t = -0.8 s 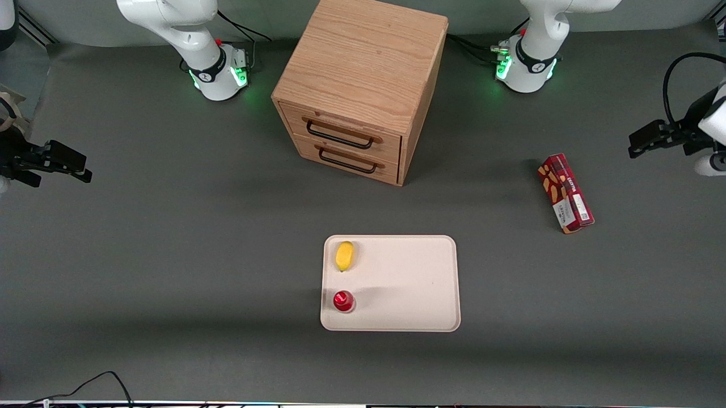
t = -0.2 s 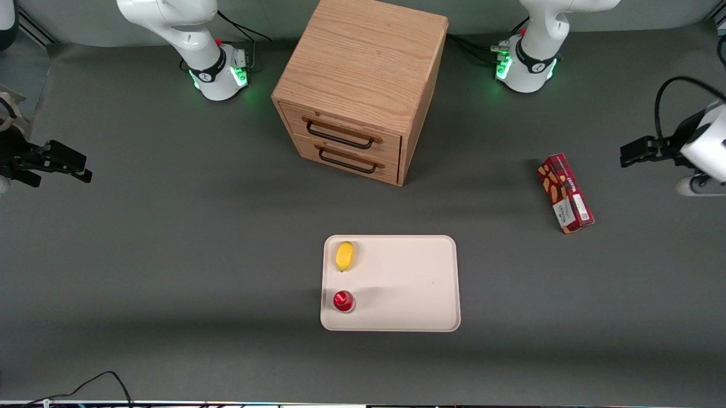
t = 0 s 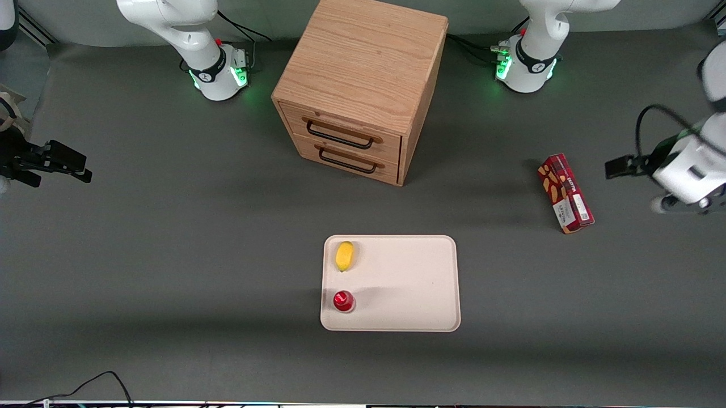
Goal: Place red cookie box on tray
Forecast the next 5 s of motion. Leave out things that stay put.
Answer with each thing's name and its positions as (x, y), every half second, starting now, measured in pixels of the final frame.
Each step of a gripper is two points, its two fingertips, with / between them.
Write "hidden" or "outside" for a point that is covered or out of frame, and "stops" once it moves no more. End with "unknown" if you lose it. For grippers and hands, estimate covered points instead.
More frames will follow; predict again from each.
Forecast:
red cookie box: (566, 194) (566, 194) (566, 194) (566, 194) (565, 194) (597, 170) (629, 123) (567, 151) (475, 206) (420, 247) (429, 264)
gripper: (610, 174)/(655, 173) (588, 201)/(625, 198) (566, 202)/(596, 197) (560, 201)/(586, 197) (564, 202)/(572, 201) (589, 184)/(598, 184) (638, 126)/(650, 125) (534, 161)/(545, 159) (427, 221)/(436, 218) (431, 265)/(439, 263) (431, 278)/(438, 276)

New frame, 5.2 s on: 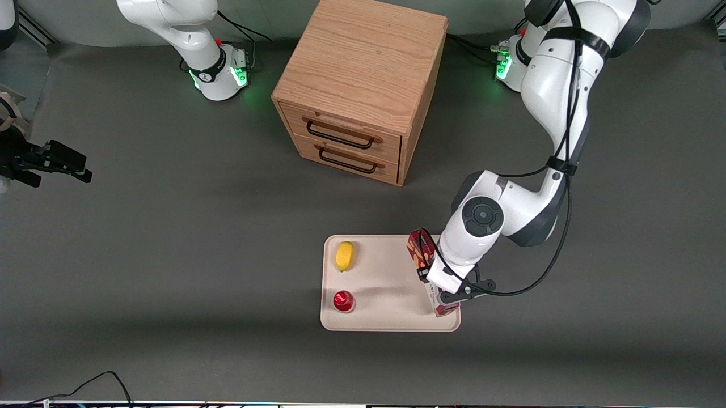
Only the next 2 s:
gripper: (433, 281)/(441, 279) (434, 284)/(440, 282) (424, 286)/(451, 278) (424, 276)/(454, 264) (453, 231)/(491, 220)

